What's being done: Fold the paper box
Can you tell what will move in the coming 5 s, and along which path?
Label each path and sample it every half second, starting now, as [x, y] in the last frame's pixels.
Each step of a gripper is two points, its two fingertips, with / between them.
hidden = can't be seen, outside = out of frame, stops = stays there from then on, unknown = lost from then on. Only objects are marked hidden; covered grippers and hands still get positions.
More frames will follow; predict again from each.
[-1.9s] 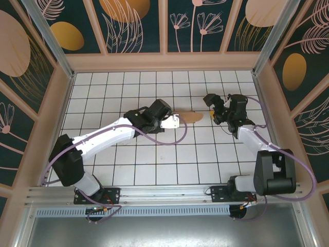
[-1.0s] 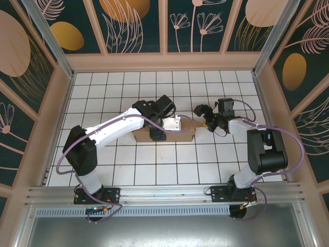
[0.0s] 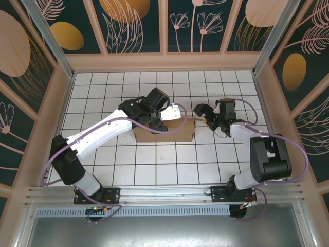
robot's left gripper: [161, 106]/[165, 126] [150, 81]/[167, 95] [150, 92]/[151, 92] [146, 95]/[146, 95] [154, 112]/[155, 112] stops
robot's right gripper: [195, 110]/[204, 120] [207, 104]/[217, 113] [177, 105]/[178, 105] [173, 119]/[173, 119] [173, 117]/[173, 117] [173, 117]/[179, 116] [198, 114]/[205, 117] [197, 116]/[205, 118] [193, 120]/[200, 122] [188, 122]/[191, 124] [188, 115]/[193, 115]

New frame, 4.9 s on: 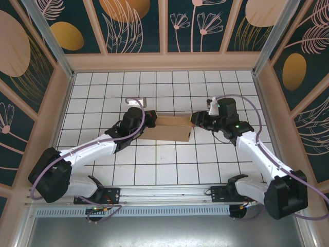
robot's left gripper: [155, 112]/[155, 112] [157, 113]/[157, 113] [158, 113]/[158, 113] [142, 106]/[144, 106] [130, 113]/[138, 110] [130, 118]/[138, 114] [132, 117]/[138, 114] stops
robot's right gripper: [190, 118]/[194, 120] [176, 120]/[178, 120] [177, 123]/[179, 122] [177, 122]/[179, 122] [176, 121]/[178, 121] [175, 121]/[177, 121] [175, 120]/[178, 120] [173, 124]/[179, 123] [187, 117]/[198, 118] [190, 125]/[200, 128] [187, 122]/[194, 124]

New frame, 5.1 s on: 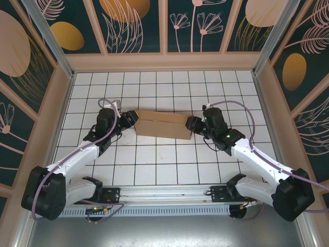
brown cardboard box: [163, 124] [162, 120] [163, 112] [164, 107] [165, 104] stops
robot's left gripper: [133, 116]/[137, 113] [132, 113]/[136, 111] [135, 104]/[138, 102] [137, 97]/[141, 95] [136, 99]/[141, 96] [136, 99]/[142, 96] [137, 98]/[143, 95] [126, 80]/[142, 77] [113, 82]/[132, 87] [115, 81]/[126, 91] [127, 93]/[133, 102]
robot's right gripper: [187, 122]/[194, 124] [186, 115]/[192, 116] [188, 107]/[193, 109] [190, 99]/[195, 101] [188, 95]/[194, 97] [187, 96]/[194, 98] [188, 97]/[195, 99] [187, 84]/[201, 86] [186, 84]/[200, 75] [194, 83]/[201, 70] [197, 86]/[202, 76]

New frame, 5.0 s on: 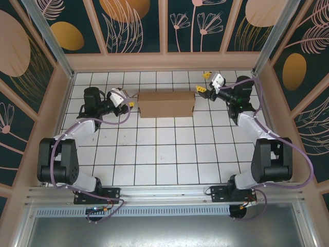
brown cardboard box: [166, 104] [166, 104] [167, 104] [166, 104] [166, 103] [166, 103] [166, 103] [165, 102] [162, 98] stops
robot's left gripper: [127, 93]/[133, 102] [132, 96]/[136, 102] [133, 92]/[135, 96] [134, 93]/[134, 93] [134, 93]/[134, 93] [134, 93]/[134, 93] [133, 92]/[134, 92] [134, 92]/[134, 92] [135, 89]/[135, 89] [133, 83]/[133, 83] [133, 89]/[133, 89]
robot's right gripper: [197, 86]/[202, 76] [197, 87]/[202, 79] [197, 89]/[202, 83] [197, 94]/[202, 87] [196, 95]/[201, 88] [195, 94]/[197, 91] [196, 93]/[198, 90] [197, 92]/[197, 92] [193, 90]/[193, 90] [190, 91]/[190, 91] [190, 82]/[190, 82]

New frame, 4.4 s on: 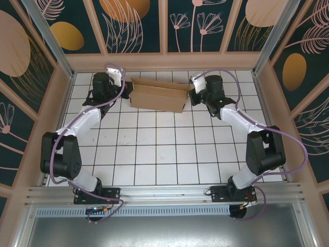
brown cardboard box: [159, 95] [160, 97] [161, 99] [161, 100] [161, 101] [160, 102] stops
robot's left gripper: [133, 83]/[133, 83] [133, 89]/[133, 89] [134, 90]/[134, 90] [134, 90]/[134, 90] [134, 90]/[134, 90] [133, 91]/[133, 91] [131, 92]/[131, 92] [131, 94]/[131, 94] stops
robot's right gripper: [190, 91]/[190, 91] [190, 83]/[190, 82] [191, 88]/[191, 88] [190, 89]/[191, 89] [190, 90]/[190, 90] [190, 93]/[190, 93] stops

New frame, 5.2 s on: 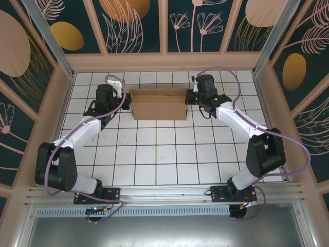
brown cardboard box: [159, 104] [159, 104] [158, 104] [159, 105] [158, 107] [158, 107] [158, 109] stops
robot's left gripper: [129, 95]/[130, 95] [129, 96]/[130, 96] [129, 96]/[130, 96] [129, 97]/[130, 97] [129, 101]/[129, 101] [129, 101]/[129, 101] [128, 100]/[128, 100] [129, 100]/[129, 100] [129, 100]/[129, 100] [127, 101]/[132, 101] [125, 108]/[134, 107]
robot's right gripper: [188, 95]/[188, 95] [188, 95]/[188, 95] [187, 95]/[187, 95] [187, 98]/[187, 98] [187, 98]/[187, 98] [186, 99]/[187, 99] [180, 103]/[188, 102] [189, 98]/[194, 99] [183, 94]/[187, 96] stops

